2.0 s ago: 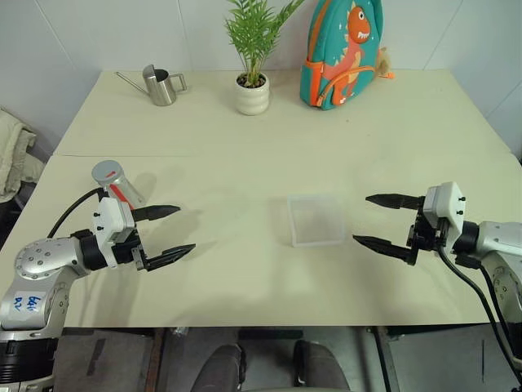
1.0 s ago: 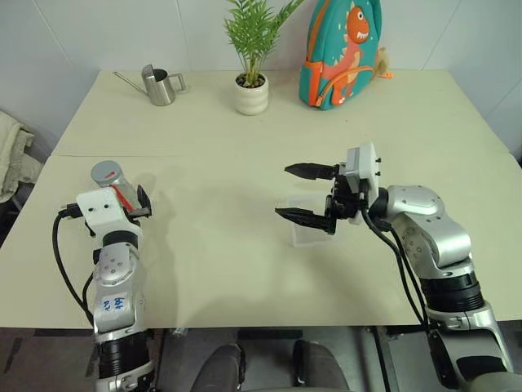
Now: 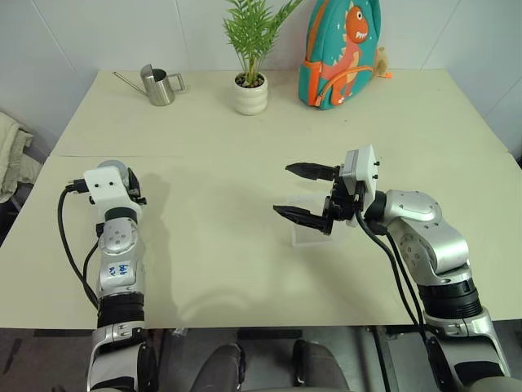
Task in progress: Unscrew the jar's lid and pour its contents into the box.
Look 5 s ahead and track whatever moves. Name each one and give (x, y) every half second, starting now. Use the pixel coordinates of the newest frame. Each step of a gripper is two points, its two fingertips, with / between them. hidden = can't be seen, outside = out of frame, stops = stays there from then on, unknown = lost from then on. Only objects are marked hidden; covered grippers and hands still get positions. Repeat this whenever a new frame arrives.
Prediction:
silver jar with red stripe: (121, 188) (191, 150) (241, 179) (248, 186) (249, 197) (242, 187) (239, 176) (244, 179) stops
gray lid with red arrow: (112, 171) (180, 125) (237, 154) (246, 160) (251, 170) (241, 160) (236, 149) (242, 152) stops
left gripper: (101, 172)/(130, 167) (188, 129)/(218, 136) (258, 156)/(267, 179) (268, 165)/(275, 190) (278, 180)/(282, 211) (275, 169)/(275, 197) (268, 156)/(272, 182) (274, 160)/(277, 185) stops
right gripper: (285, 167)/(272, 207) (272, 127)/(254, 169) (244, 129)/(222, 161) (239, 140)/(225, 171) (234, 152)/(237, 190) (244, 135)/(240, 182) (249, 117)/(237, 161) (244, 122)/(231, 163) (293, 115)/(284, 151) (252, 122)/(245, 167) (226, 127)/(215, 169)

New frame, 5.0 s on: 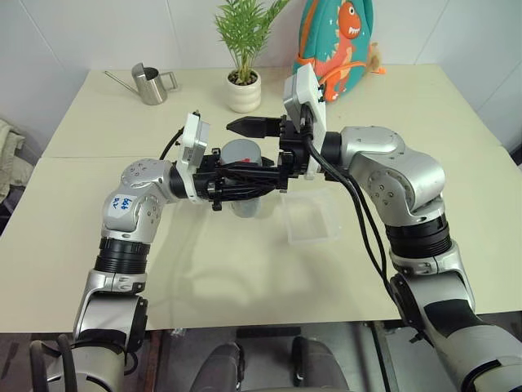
right gripper: (226, 127)/(215, 169) (301, 112)/(287, 147) (268, 117)/(258, 157) (231, 129)/(222, 171) (242, 128)/(234, 170) (262, 121)/(253, 161) (229, 131)/(222, 174) (233, 128)/(225, 171) (250, 128)/(244, 170) (248, 117)/(245, 157) (233, 133)/(227, 171)

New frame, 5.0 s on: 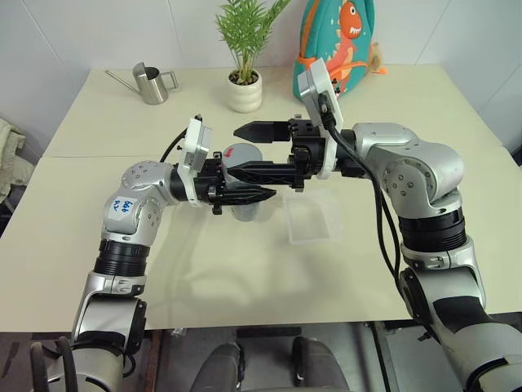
silver jar with red stripe: (244, 185) (243, 183) (239, 186) (241, 177) (263, 160) (296, 154) (322, 155) (332, 167) (341, 163) (314, 137) (282, 154)
gray lid with red arrow: (241, 158) (240, 154) (374, 145) (411, 219) (422, 226) (433, 231) (436, 231) (436, 231) (434, 229) (431, 228) (419, 221)
left gripper: (276, 167)/(277, 193) (275, 165)/(277, 189) (269, 170)/(271, 194) (271, 161)/(273, 184) (287, 146)/(292, 168) (317, 147)/(322, 159) (349, 160)/(355, 160) (356, 171)/(363, 178) (362, 172)/(369, 180) (328, 122)/(336, 141) (299, 133)/(308, 153)
right gripper: (233, 133)/(227, 171) (229, 137)/(224, 164) (374, 135)/(357, 147) (421, 209)/(395, 216) (407, 191)/(385, 222) (396, 220)/(373, 250) (394, 229)/(368, 255) (389, 228)/(361, 252) (381, 225)/(354, 248) (377, 232)/(350, 255) (386, 231)/(359, 254)

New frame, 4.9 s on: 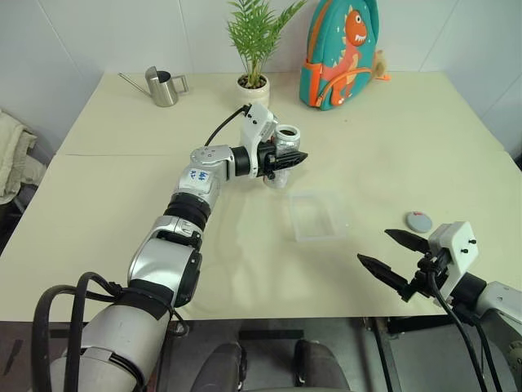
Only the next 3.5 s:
silver jar with red stripe: (281, 156) (285, 147) (329, 154) (261, 153) (193, 151) (147, 165) (137, 177) (130, 185)
small brown nut: hidden hidden (326, 201) (321, 212) (315, 223) (315, 227) (317, 228) (321, 229)
left gripper: (299, 139)/(308, 155) (297, 112)/(305, 145) (356, 163)/(363, 163) (274, 149)/(287, 152) (191, 136)/(212, 141) (136, 151)/(164, 156) (123, 173)/(157, 180) (113, 194)/(148, 207)
right gripper: (384, 230)/(357, 254) (391, 233)/(364, 256) (380, 229)/(355, 253) (375, 220)/(351, 247) (369, 210)/(347, 241) (368, 206)/(348, 239) (368, 203)/(350, 237) (369, 203)/(352, 237)

